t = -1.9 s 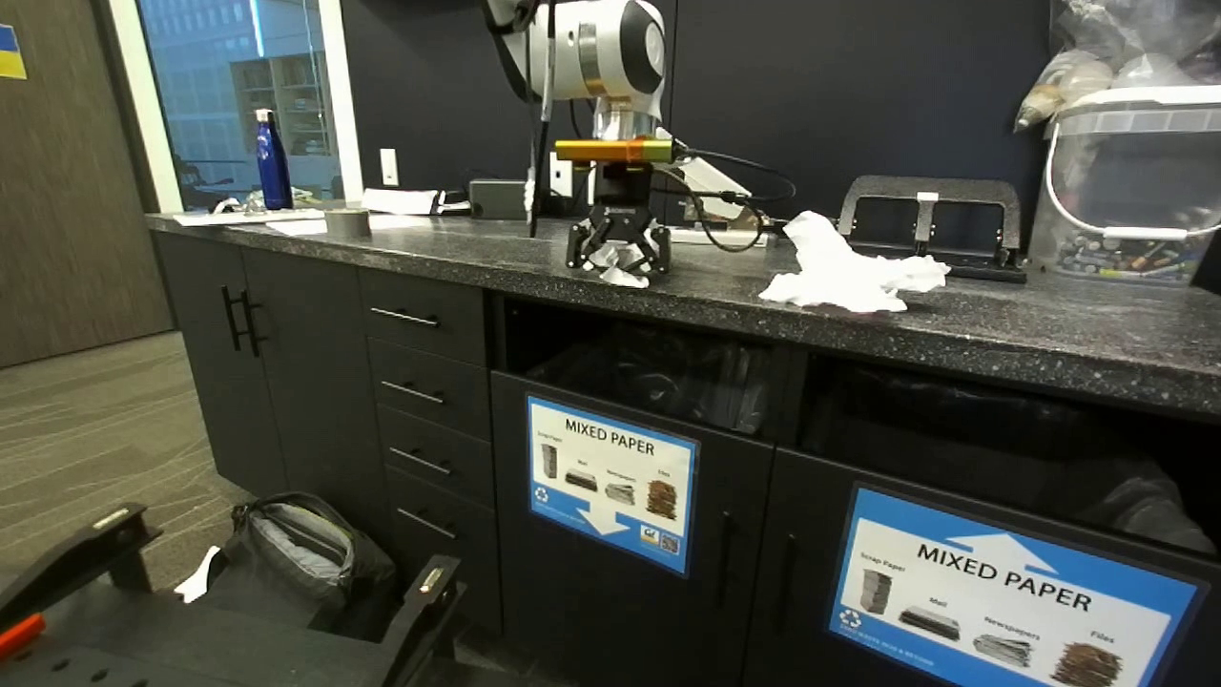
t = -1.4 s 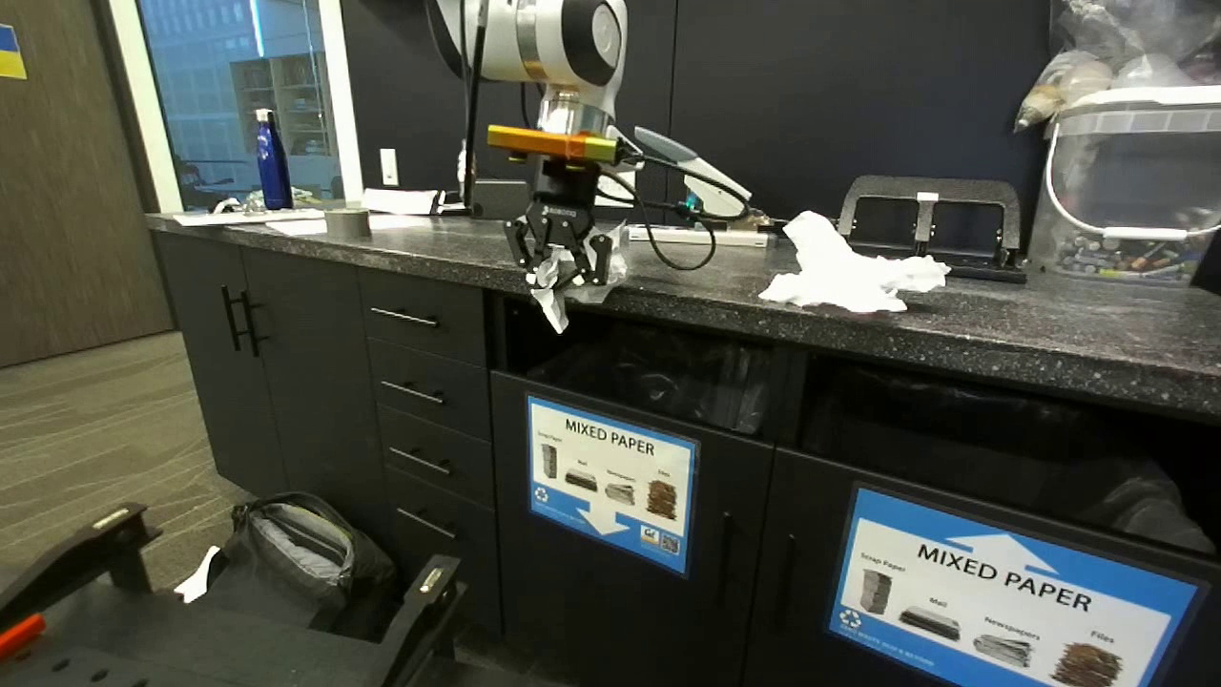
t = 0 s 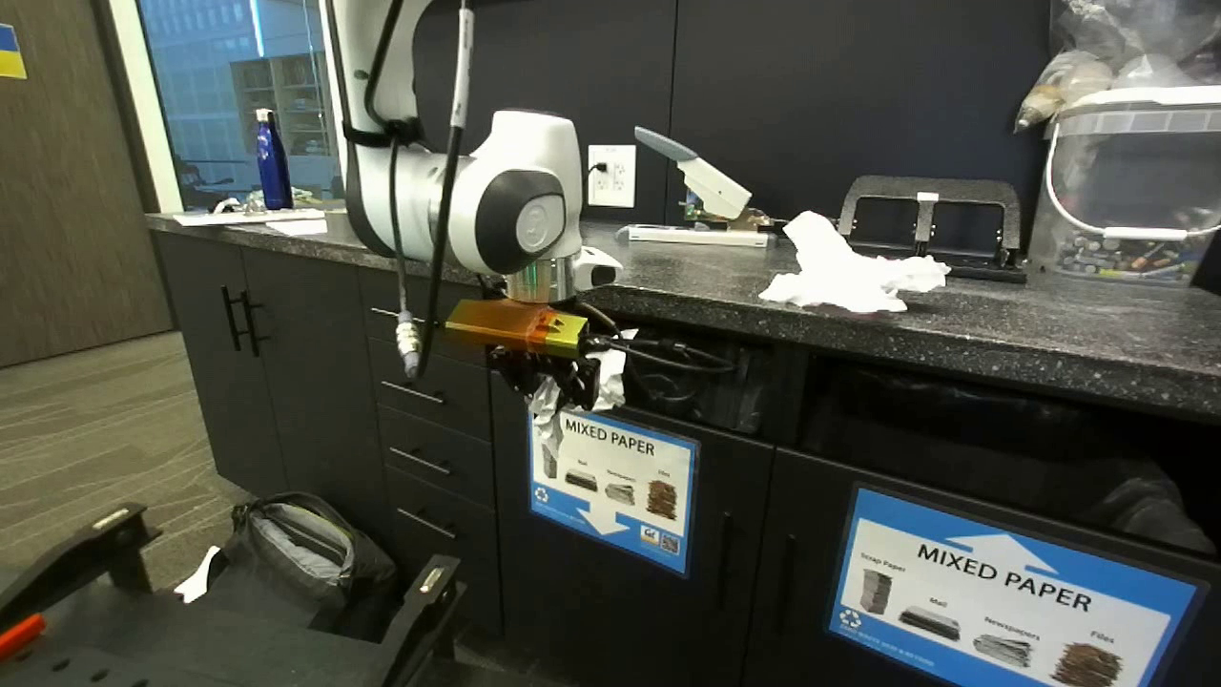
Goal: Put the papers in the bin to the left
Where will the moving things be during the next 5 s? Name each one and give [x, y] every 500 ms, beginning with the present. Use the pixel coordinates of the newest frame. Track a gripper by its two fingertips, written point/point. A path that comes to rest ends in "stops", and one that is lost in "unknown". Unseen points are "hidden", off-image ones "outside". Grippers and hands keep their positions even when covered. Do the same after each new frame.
crumpled white paper: [576, 393] [594, 366] [605, 362] [610, 363] hidden hidden hidden hidden hidden hidden hidden
gripper: [553, 419]/[540, 417] [579, 381]/[567, 379] [595, 366]/[583, 365] [606, 371]/[594, 369] [625, 374]/[583, 366] [631, 372]/[576, 364] [609, 310]/[550, 304] [612, 214]/[553, 209] [734, 163]/[676, 173] [810, 191]/[747, 198] [858, 193]/[787, 192]

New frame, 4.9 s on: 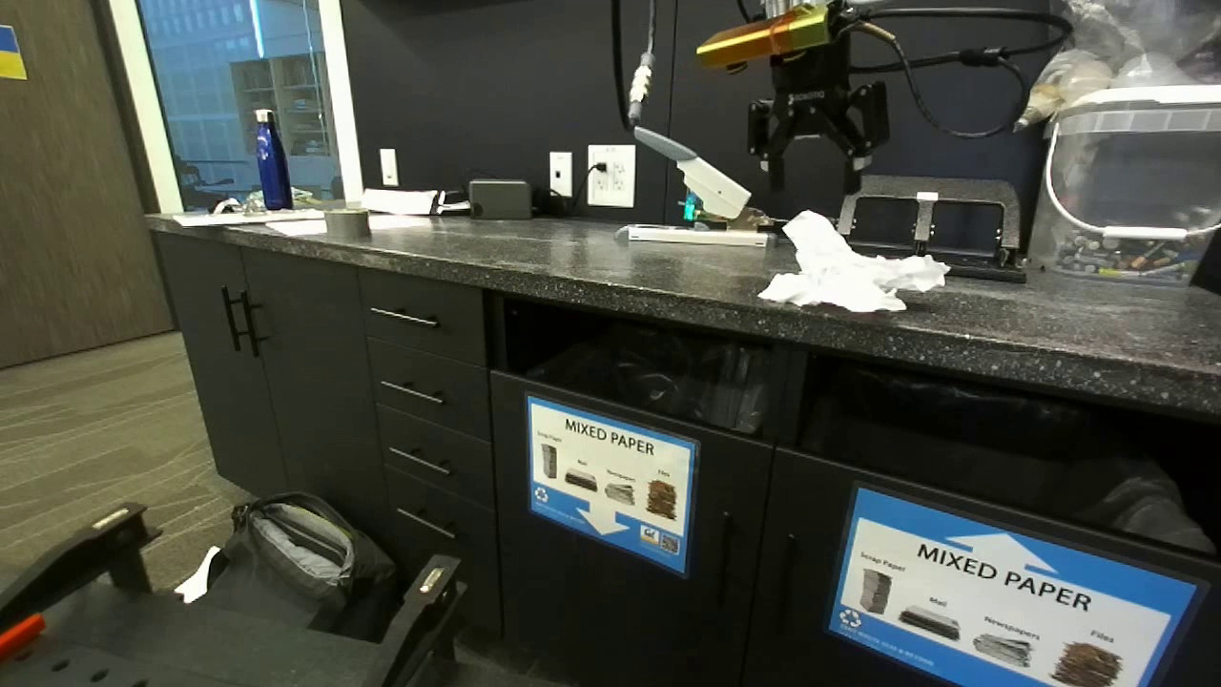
crumpled white paper: [853, 282] [853, 282] [853, 282] [853, 284] [858, 284] [870, 282] [888, 281] [851, 290] [736, 348] [633, 393] [594, 401]
gripper: [853, 192]/[782, 192] [879, 231]/[806, 226] [896, 264]/[823, 258] [908, 270]/[831, 264] [911, 292]/[834, 284] [915, 308]/[857, 300] [904, 308]/[888, 306] [869, 318]/[852, 317] [757, 364]/[741, 360] [642, 423]/[630, 420] [599, 394]/[590, 393]

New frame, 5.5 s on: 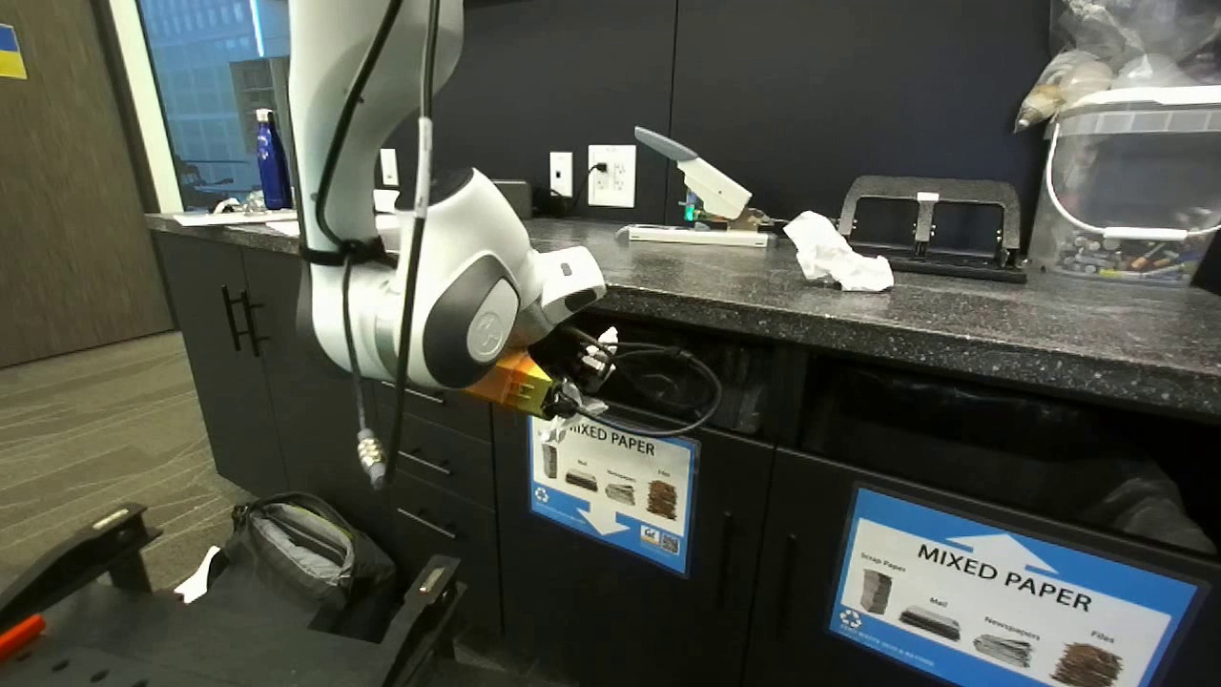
crumpled white paper: [582, 395] [597, 371] [618, 372] [626, 378] hidden hidden hidden hidden hidden hidden hidden
gripper: [588, 392]/[579, 389] [604, 368]/[595, 365] [630, 364]/[621, 361] [643, 371]/[626, 364] [651, 380]/[608, 364] [641, 367]/[590, 353] [615, 348]/[555, 334] [729, 196]/[661, 198] [800, 159]/[729, 168] [843, 184]/[783, 176] [869, 219]/[816, 209]

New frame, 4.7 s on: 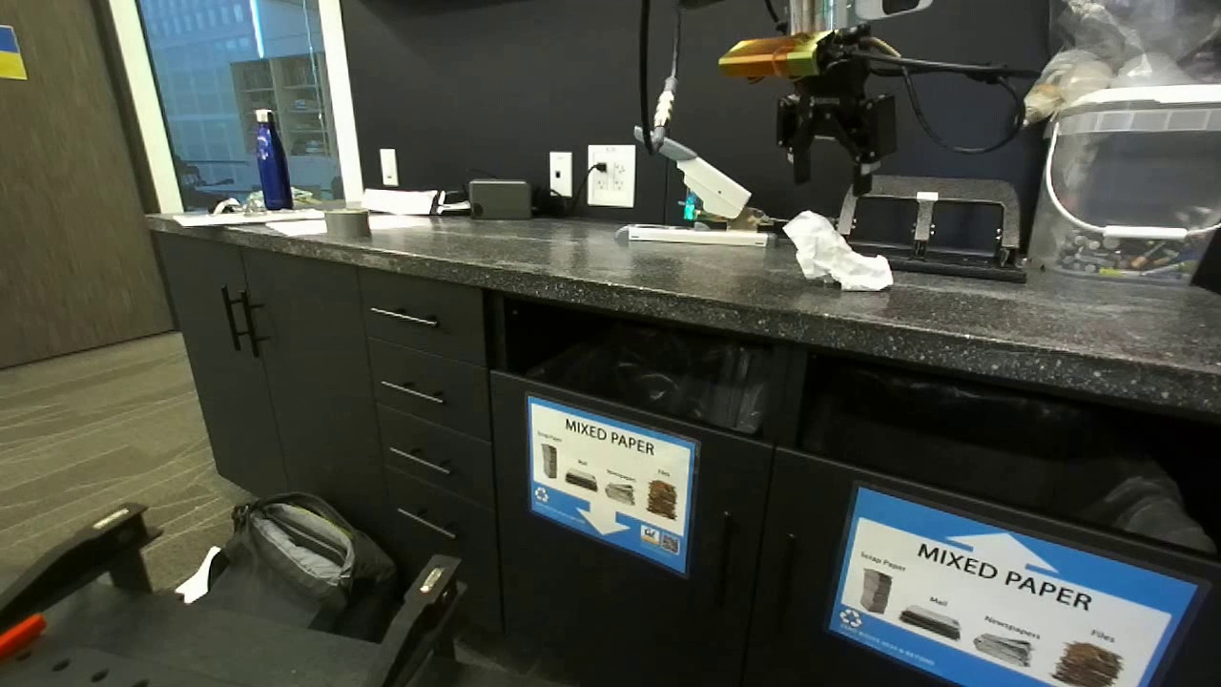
crumpled white paper: [836, 254] [839, 256] [860, 261] [869, 262] [878, 263] [894, 264] [910, 265] [883, 265] [824, 263] [774, 258] [731, 258]
gripper: [862, 193]/[806, 184] [870, 231]/[820, 219] [878, 240]/[829, 228] [877, 243]/[829, 230] [883, 260]/[834, 247] [899, 273]/[861, 262] [893, 276]/[884, 273] [871, 288]/[861, 285] [808, 291]/[797, 288] [756, 289]/[745, 287] [724, 283]/[712, 283]

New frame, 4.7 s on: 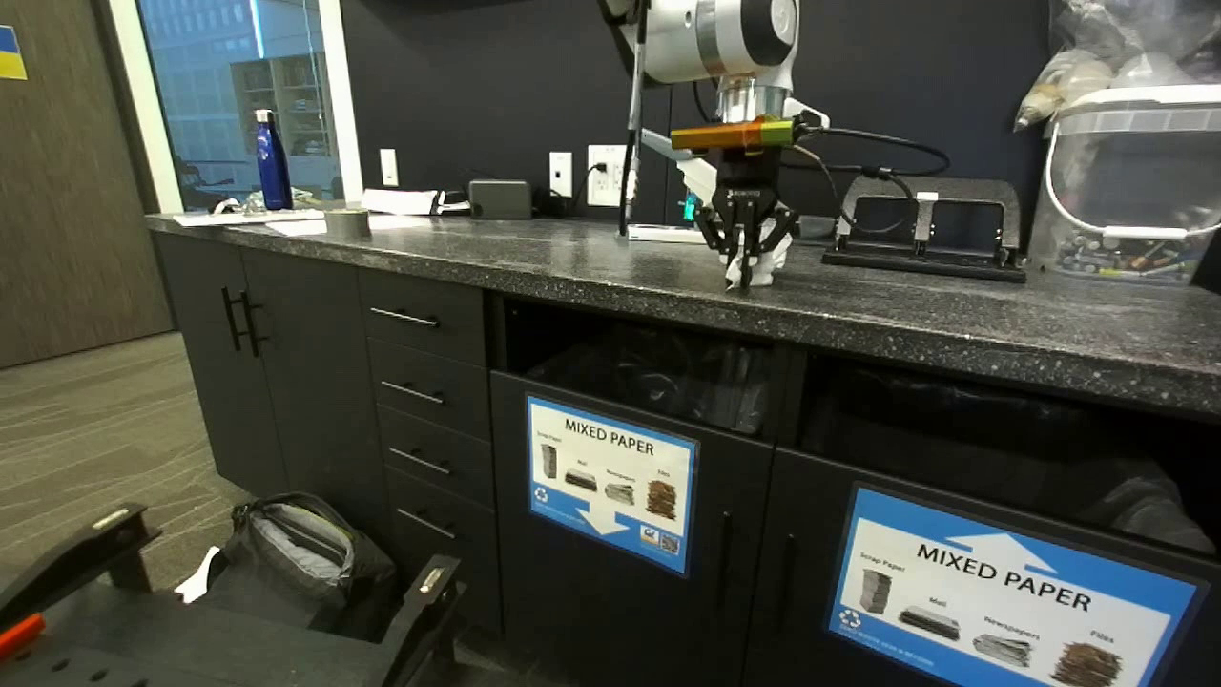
crumpled white paper: [759, 256] [705, 261] [638, 290] [562, 361] [571, 388] [586, 398] [607, 375] [621, 365] [631, 369] [644, 372] [651, 374]
gripper: [747, 285]/[735, 284] [693, 288]/[681, 287] [634, 306]/[620, 304] [542, 395]/[525, 390] [560, 456]/[546, 453] [581, 418]/[570, 416] [596, 410]/[586, 407] [617, 385]/[607, 382] [624, 383]/[615, 380] [632, 384]/[623, 381] [650, 389]/[620, 380]

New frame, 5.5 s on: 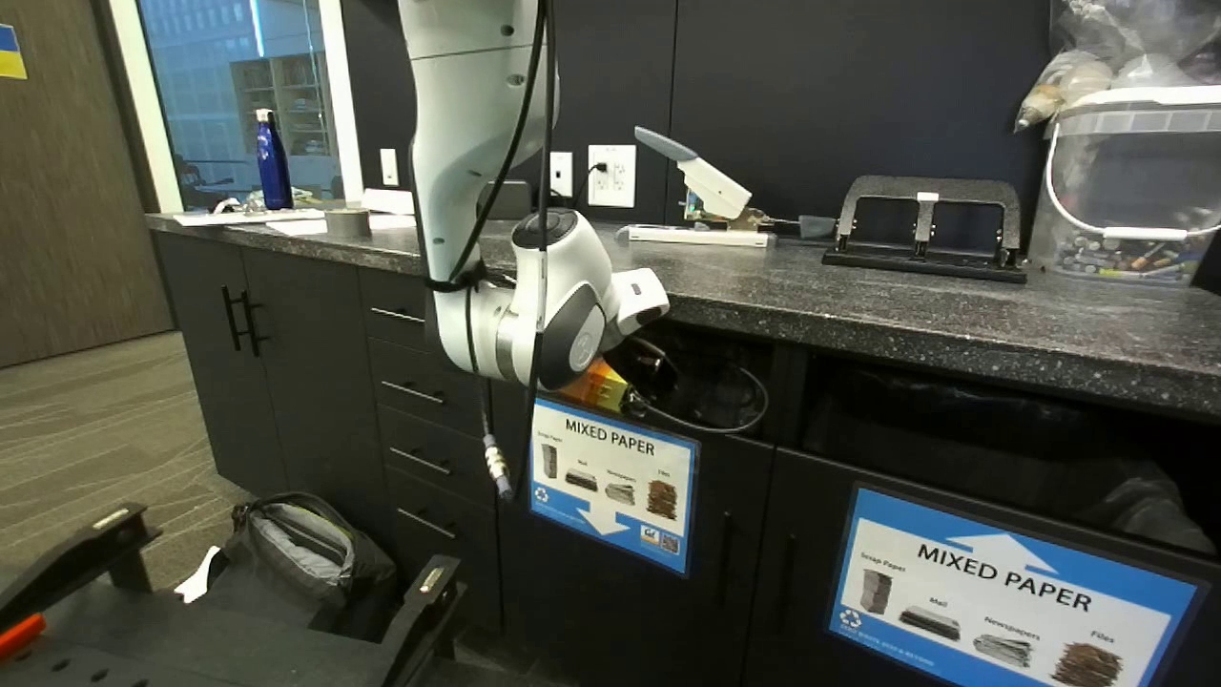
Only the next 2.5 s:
gripper: [656, 391]/[607, 376] [637, 396]/[586, 381] [633, 374]/[578, 360] [612, 342]/[545, 327] [609, 180]/[526, 174] [574, 70]/[474, 70]

